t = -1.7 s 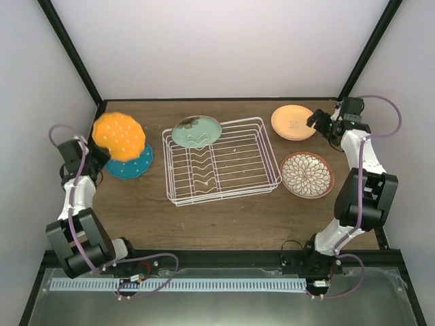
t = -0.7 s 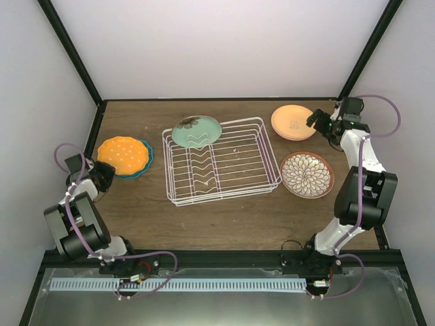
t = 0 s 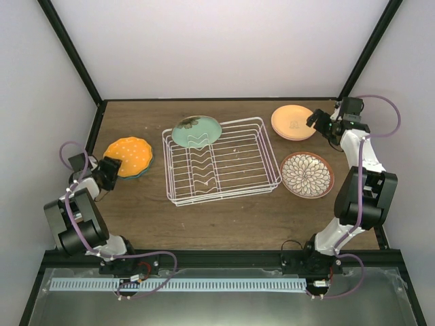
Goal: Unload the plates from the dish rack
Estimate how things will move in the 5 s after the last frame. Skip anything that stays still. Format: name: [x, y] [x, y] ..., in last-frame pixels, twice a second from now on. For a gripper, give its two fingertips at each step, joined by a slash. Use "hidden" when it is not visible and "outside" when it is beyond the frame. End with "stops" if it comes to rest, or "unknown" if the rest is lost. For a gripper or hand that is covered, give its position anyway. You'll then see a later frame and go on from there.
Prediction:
green plate with flower: [196, 132] [196, 132] [196, 132] [196, 132] [196, 132] [196, 132] [196, 132] [198, 132] [199, 133] [198, 127] [199, 117]
robot's left gripper: [116, 175]/[121, 161] [103, 175]/[112, 156] [129, 96]/[146, 97] [169, 104]/[182, 120] [183, 112]/[192, 129] [187, 114]/[193, 127] [190, 116]/[194, 125] [192, 119]/[192, 120] [192, 119]/[193, 120] [191, 120]/[191, 121] [189, 104]/[189, 105]
robot's right gripper: [308, 119]/[326, 133] [308, 120]/[326, 133] [306, 119]/[323, 132] [303, 122]/[321, 134] [303, 122]/[322, 133] [303, 123]/[322, 133] [299, 120]/[318, 129] [296, 119]/[315, 127] [283, 116]/[302, 121] [282, 119]/[301, 124] [272, 118]/[290, 119]

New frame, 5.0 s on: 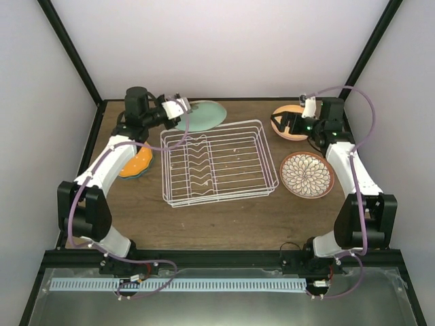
green plate with flower: [200, 116] [215, 104] [221, 99] [223, 99] [255, 96] [296, 92] [295, 113] [296, 117] [295, 119] stops
robot's left gripper: [189, 103]/[189, 104] [194, 86]/[195, 87] [199, 89]/[200, 89] [201, 88]/[203, 88] [174, 75]/[184, 73] [159, 80]/[171, 77] [152, 81]/[165, 79] [150, 85]/[162, 82] [148, 87]/[160, 84] [149, 88]/[161, 85] [150, 93]/[161, 90]
robot's right gripper: [271, 117]/[289, 119] [257, 102]/[270, 98] [242, 103]/[251, 102] [236, 101]/[237, 101] [261, 91]/[262, 92] [305, 97]/[306, 99] [303, 119]/[304, 121] [304, 122]/[306, 124] [303, 117]/[310, 128] [302, 117]/[315, 131] [298, 121]/[315, 135]

